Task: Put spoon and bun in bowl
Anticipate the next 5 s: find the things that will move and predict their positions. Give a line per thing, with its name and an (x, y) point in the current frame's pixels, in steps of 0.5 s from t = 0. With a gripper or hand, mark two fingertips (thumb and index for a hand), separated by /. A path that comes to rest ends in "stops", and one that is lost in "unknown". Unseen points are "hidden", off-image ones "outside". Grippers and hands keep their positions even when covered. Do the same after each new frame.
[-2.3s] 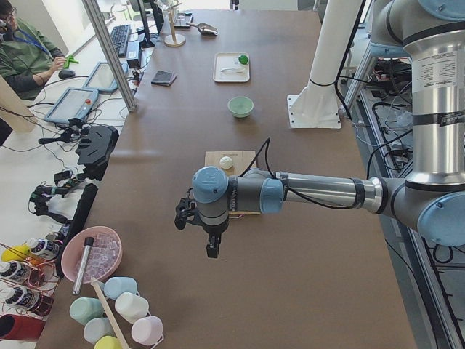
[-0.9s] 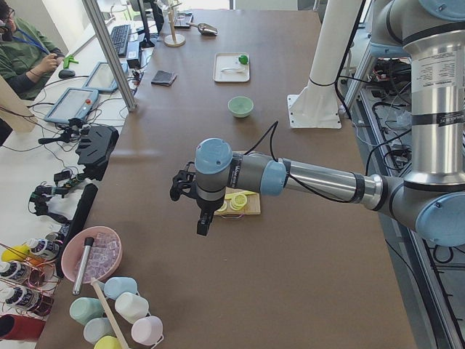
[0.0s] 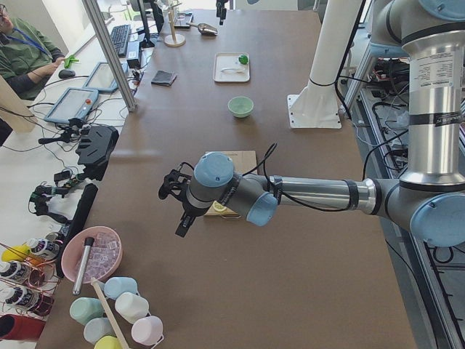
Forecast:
white spoon: (233, 70) (233, 70) (233, 70) (233, 70) (233, 70) (233, 70) (233, 75) (234, 83) (237, 94) (236, 101) (236, 105)
hand on the left: (60, 60)/(64, 63) (60, 60)/(63, 62) (60, 60)/(63, 61) (60, 60)/(64, 60) (60, 58)/(65, 58) (61, 56)/(66, 56) (62, 55)/(67, 54) (63, 53)/(69, 52) (66, 50)/(73, 49) (71, 46)/(79, 46) (75, 43)/(84, 44)
robot's right gripper: (221, 23)/(217, 16) (223, 58)/(223, 50) (227, 66)/(227, 61) (228, 71)/(228, 67) (228, 72)/(228, 68) (228, 71)/(228, 70) (227, 72)/(227, 71) (228, 83)/(229, 82) (228, 95)/(230, 94) (228, 96)/(230, 93) (222, 89)/(229, 80)

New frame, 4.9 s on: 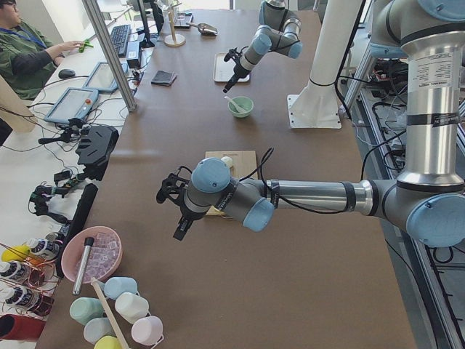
white bun: (226, 162) hidden hidden hidden hidden (228, 165) (228, 157) (227, 133) (233, 110) (242, 105) (247, 108)
hand on the left: (75, 43)/(84, 44) (77, 43)/(85, 44) (80, 42)/(87, 45) (77, 46)/(84, 49) (74, 50)/(81, 53) (72, 53)/(78, 57) (70, 54)/(76, 57) stops
robot's left gripper: (179, 234)/(192, 211) (185, 215)/(194, 193) (200, 185)/(206, 165) (218, 164)/(222, 147) (222, 166)/(225, 151) (222, 167)/(225, 154) (223, 162)/(224, 157) (221, 136)/(221, 134) (228, 109)/(229, 106) (237, 101)/(238, 96) (228, 104)/(230, 90)
robot's right gripper: (224, 92)/(230, 85) (218, 72)/(222, 63) (215, 42)/(215, 33) (220, 25)/(217, 18) (224, 22)/(220, 15) stops

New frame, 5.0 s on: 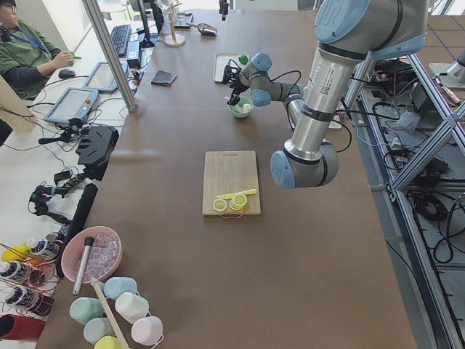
hand on the left: (68, 54)/(73, 58) (68, 54)/(73, 58) (67, 54)/(73, 58) (67, 54)/(72, 58) (66, 55)/(71, 59) (66, 55)/(72, 59) (67, 56)/(73, 59) (68, 56)/(74, 59) (64, 55)/(70, 58) (60, 55)/(67, 58) (57, 55)/(64, 58)
robot's left gripper: (229, 104)/(231, 89) (187, 126)/(195, 113) (159, 154)/(174, 140) (166, 213)/(179, 193) (182, 231)/(189, 207) (195, 242)/(199, 216) (197, 242)/(201, 216) (196, 245)/(201, 219) (197, 246)/(201, 220) (196, 245)/(201, 219) (200, 247)/(205, 221)
robot's right gripper: (223, 21)/(220, 15) (222, 18)/(220, 11) (220, 16)/(218, 9) (220, 16)/(219, 9) (223, 18)/(222, 12) (226, 21)/(225, 15) (227, 20)/(227, 14) (228, 19)/(228, 12) (230, 18)/(229, 10) (235, 15)/(233, 8) (235, 19)/(232, 12)

